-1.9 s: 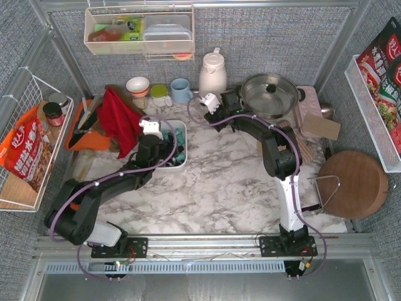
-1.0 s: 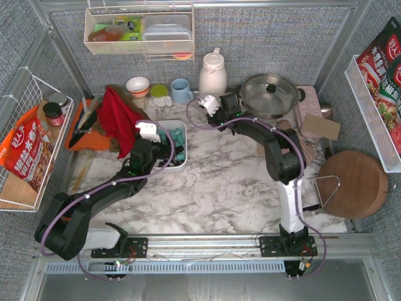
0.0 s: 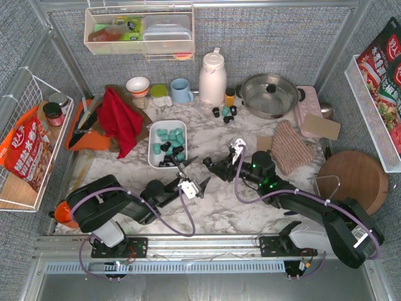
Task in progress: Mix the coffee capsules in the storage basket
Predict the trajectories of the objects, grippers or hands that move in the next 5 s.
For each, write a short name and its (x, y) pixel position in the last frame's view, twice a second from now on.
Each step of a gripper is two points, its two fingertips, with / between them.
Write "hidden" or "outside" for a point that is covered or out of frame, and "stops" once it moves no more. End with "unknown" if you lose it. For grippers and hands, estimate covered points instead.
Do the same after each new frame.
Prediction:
black coffee capsule: (207, 162) (204, 163) (202, 164) (190, 158) (177, 151) (174, 154) (174, 158) stops
robot's left gripper: (198, 157)/(210, 177) (200, 154)/(213, 171) (202, 158)/(209, 167) (191, 157)/(199, 166) (172, 148)/(183, 153) (166, 148)/(177, 150) (160, 154)/(171, 152) (151, 153)/(170, 148) (148, 148)/(169, 147) (150, 149)/(171, 150) (154, 147)/(175, 150)
robot's right gripper: (209, 167)/(211, 164) (204, 169)/(206, 166) (203, 169)/(205, 166) (206, 169)/(213, 159) (217, 162)/(228, 155) (221, 160)/(232, 154) (221, 161)/(233, 155) (222, 160)/(234, 154) (229, 132)/(243, 132) (224, 111)/(238, 115) (228, 117)/(235, 121)

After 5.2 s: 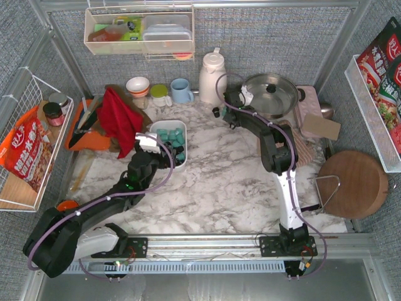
black coffee capsule: hidden hidden (207, 152) (199, 152) (190, 147) (184, 144) hidden hidden hidden hidden hidden
black coffee capsule: hidden hidden (233, 110) (233, 110) hidden hidden hidden (233, 110) (234, 112) (233, 116) (220, 133)
robot's left gripper: (154, 147)/(175, 150) (169, 145)/(187, 155) (195, 148)/(206, 168) (201, 146)/(212, 166) (198, 146)/(205, 156) (170, 134)/(180, 138) (164, 143)/(177, 144) (163, 141)/(180, 142) (163, 141)/(181, 142) (165, 141)/(183, 143) (177, 141)/(192, 153)
robot's right gripper: (229, 119)/(234, 121) (218, 132)/(224, 132) (204, 158)/(209, 155) (199, 162)/(203, 158) (201, 151)/(210, 145) (221, 113)/(234, 113) (230, 109)/(238, 108) (233, 106)/(240, 106) (232, 113)/(238, 113) (233, 114)/(236, 113) (222, 126)/(226, 125)

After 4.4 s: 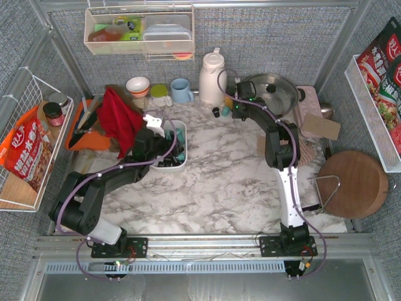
black coffee capsule: (235, 113) (222, 131) (211, 147) (206, 153) (201, 157) (199, 157) hidden hidden hidden hidden hidden
robot's left gripper: (164, 141)/(182, 144) (173, 141)/(189, 150) (194, 144)/(204, 164) (197, 145)/(208, 166) (203, 146)/(213, 165) (204, 152)/(210, 162) (196, 149)/(203, 159) (173, 130)/(184, 135) (165, 138)/(181, 139) (158, 136)/(177, 136) (155, 136)/(175, 136)
robot's right gripper: (234, 116)/(237, 115) (225, 119)/(229, 118) (211, 154)/(214, 152) (205, 162)/(208, 160) (202, 164)/(204, 162) (198, 165)/(203, 162) (202, 162)/(210, 158) (211, 125)/(221, 122) (226, 106)/(235, 108) (224, 112)/(232, 115) (219, 107)/(228, 109)

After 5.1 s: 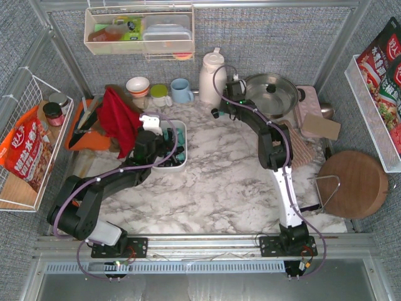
teal coffee capsule: (222, 112) (224, 112) (224, 112) hidden (206, 149) (203, 152) (195, 149) hidden hidden (167, 134) (168, 134)
robot's left gripper: (155, 136)/(175, 136) (157, 136)/(176, 137) (158, 136)/(178, 137) (180, 141)/(194, 157) (201, 144)/(210, 166) (203, 146)/(210, 161) (199, 146)/(205, 157) (170, 132)/(180, 136) (161, 138)/(171, 139) (154, 140)/(173, 140) (152, 138)/(171, 138)
robot's right gripper: (221, 107)/(229, 109) (221, 109)/(227, 110) (226, 113)/(228, 114) (217, 131)/(220, 131) (205, 154)/(208, 152) (202, 159)/(205, 157) (199, 157)/(206, 153) (217, 128)/(227, 125) (214, 111)/(224, 108) (210, 109)/(219, 105) (212, 114)/(218, 111)

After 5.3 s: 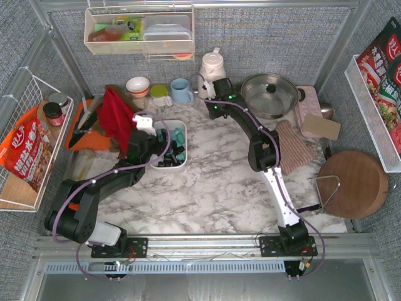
black coffee capsule: hidden (209, 112) (213, 113) (217, 113) (221, 114) (221, 115) (222, 115) (229, 129) stops
robot's right gripper: (211, 116)/(215, 114) (220, 119)/(221, 119) (203, 105)/(219, 104) (208, 103)/(224, 108) (218, 110)/(236, 114) (224, 105)/(241, 110) (216, 106)/(232, 113) (215, 119)/(231, 125) (231, 125)/(248, 127) (221, 123)/(230, 129) (229, 124)/(235, 127)

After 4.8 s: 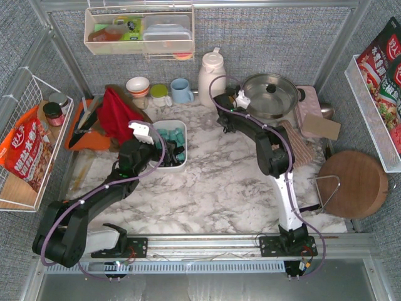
black coffee capsule: (227, 129) (233, 131) (215, 134) (210, 142) (205, 149) (198, 148) (184, 144) (169, 140) (166, 139) stops
robot's left gripper: (156, 142)/(174, 145) (156, 142)/(174, 145) (179, 140)/(192, 155) (200, 141)/(209, 162) (205, 143)/(213, 158) (195, 140)/(202, 150) (166, 125)/(176, 128) (156, 126)/(175, 131) (122, 142)/(145, 140) (113, 167)/(135, 165) (93, 167)/(113, 159)
robot's right gripper: (226, 121)/(234, 127) (232, 127)/(239, 129) (213, 132)/(220, 132) (203, 145)/(208, 144) (202, 148)/(207, 147) (207, 143)/(217, 141) (258, 153)/(279, 153) (268, 154)/(289, 156) (258, 153)/(278, 151) stops

